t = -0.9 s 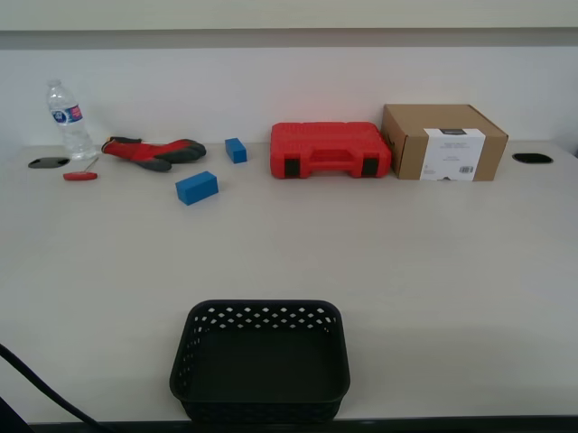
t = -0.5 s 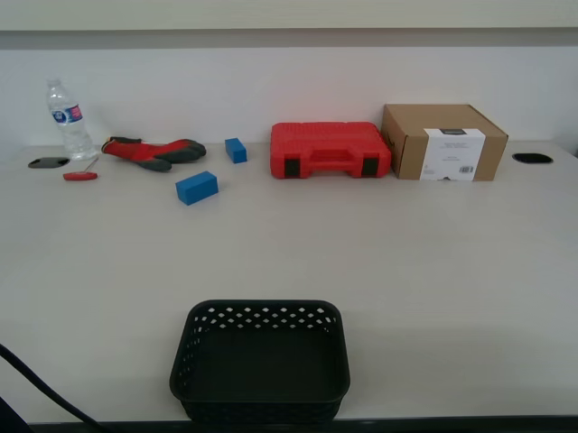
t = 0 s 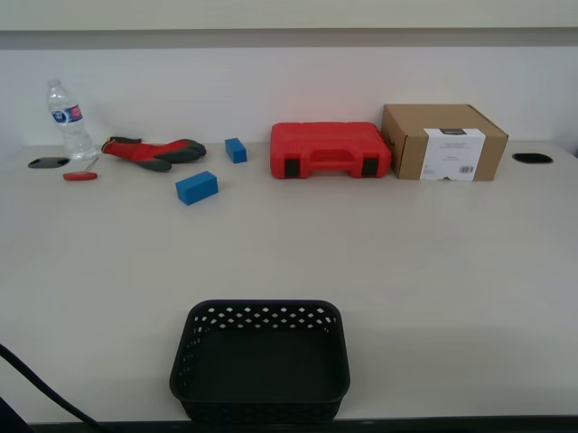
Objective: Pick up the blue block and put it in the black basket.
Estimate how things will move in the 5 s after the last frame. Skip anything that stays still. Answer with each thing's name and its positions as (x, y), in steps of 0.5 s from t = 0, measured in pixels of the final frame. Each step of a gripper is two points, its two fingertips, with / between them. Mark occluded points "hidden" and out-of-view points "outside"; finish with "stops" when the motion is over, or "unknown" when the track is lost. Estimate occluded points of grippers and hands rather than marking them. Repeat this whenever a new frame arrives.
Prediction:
blue block: (197, 188) (197, 188) (197, 188) (197, 188) (197, 184) (199, 188) (223, 168) (248, 149) (267, 213) (271, 259) (265, 290)
robot's left gripper: outside outside (184, 135)/(184, 135) (193, 168)/(206, 174) (194, 196)/(200, 199) (201, 186)/(201, 186) (188, 184)/(214, 199) (209, 158)/(223, 159) (257, 272)/(270, 286) (308, 278)/(326, 279) (247, 355)/(264, 358)

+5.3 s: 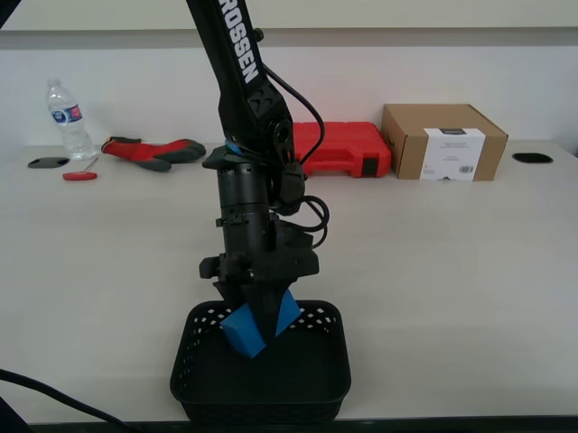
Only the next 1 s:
blue block: (260, 322) (281, 363) (281, 364)
robot's left gripper: (255, 341)/(271, 345) (248, 319)/(283, 330) (287, 266)/(287, 266)

